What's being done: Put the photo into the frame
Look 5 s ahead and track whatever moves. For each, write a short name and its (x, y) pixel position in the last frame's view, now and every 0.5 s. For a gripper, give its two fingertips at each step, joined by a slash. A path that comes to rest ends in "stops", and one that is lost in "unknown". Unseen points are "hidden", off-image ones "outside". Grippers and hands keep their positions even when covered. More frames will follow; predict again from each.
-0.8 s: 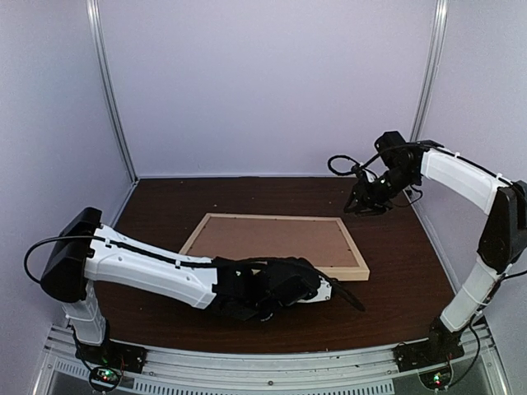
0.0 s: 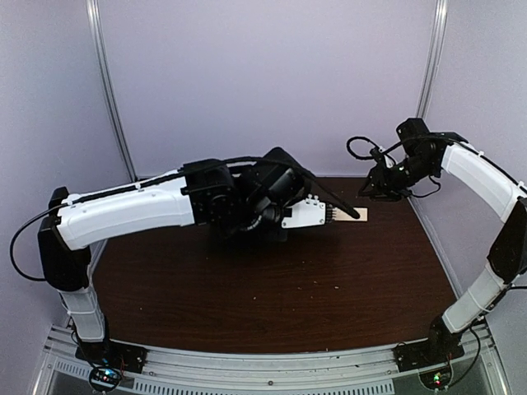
wooden picture frame with cat photo: (267, 207) (239, 188) (221, 192) (222, 202) (224, 212) (224, 218) (227, 217) (247, 209) (268, 206) (274, 213) (277, 220)
robot's left gripper: (286, 206)/(286, 218) (250, 167)/(252, 178) (226, 166)/(227, 176) (236, 174)/(237, 184) (242, 182)/(242, 192) (245, 187)/(244, 197) (247, 178)/(248, 201) (220, 122)/(238, 158) (198, 138)/(225, 166) (198, 192)/(227, 209) (206, 216)/(235, 228)
robot's right gripper: (360, 194)/(371, 199) (364, 174)/(378, 179) (338, 175)/(348, 169) (315, 196)/(321, 175) (305, 196)/(310, 175) (306, 197)/(308, 185) (306, 196)/(308, 185) (318, 178)/(322, 174) (340, 184)/(346, 186) (342, 210)/(347, 215) (343, 228)/(347, 234)

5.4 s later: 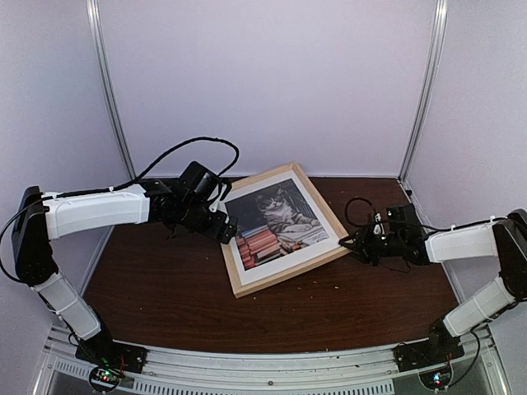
wooden picture frame with cat photo: (278, 225) (279, 232) (279, 234) (279, 235) (279, 235) (275, 236) (267, 239) stops
robot's left gripper: (206, 220)/(235, 232) (203, 220)/(232, 231) (200, 222)/(229, 232) (196, 231)/(225, 238) (203, 244)/(231, 245) (212, 252)/(237, 250) (205, 249)/(231, 247) (169, 211)/(199, 215) (140, 198)/(173, 202) (131, 208)/(164, 213) (131, 212)/(163, 217)
robot's right gripper: (341, 242)/(345, 249) (342, 262)/(348, 270) (340, 258)/(351, 271) (345, 241)/(368, 251) (328, 238)/(351, 244) (316, 254)/(338, 258) (308, 270)/(333, 272) (335, 222)/(365, 218) (352, 207)/(383, 198) (362, 203)/(394, 194) (362, 204)/(394, 195)

